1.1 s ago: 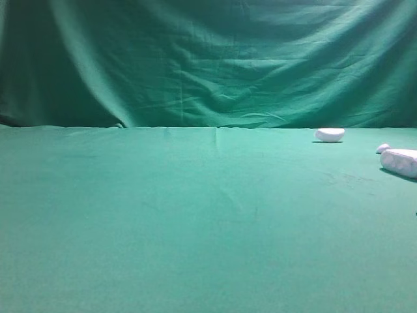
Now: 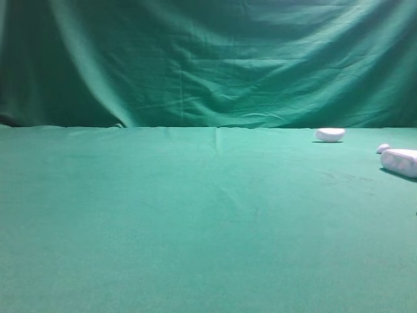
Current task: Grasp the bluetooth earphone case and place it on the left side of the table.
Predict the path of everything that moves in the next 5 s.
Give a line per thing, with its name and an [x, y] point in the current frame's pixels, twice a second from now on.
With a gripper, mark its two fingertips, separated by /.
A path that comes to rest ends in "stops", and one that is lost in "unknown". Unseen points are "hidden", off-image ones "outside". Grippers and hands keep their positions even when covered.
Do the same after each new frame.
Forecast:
white earphone case: [403, 163] [403, 163] [403, 163] [403, 163] [403, 163] [403, 163] hidden [221, 64] [129, 109] [37, 153] [18, 162]
black robot gripper: outside outside outside outside outside [384, 175]/[416, 175] [350, 134]/[367, 131] [200, 68]/[239, 60] [109, 108]/[158, 103] [18, 147]/[77, 147] outside

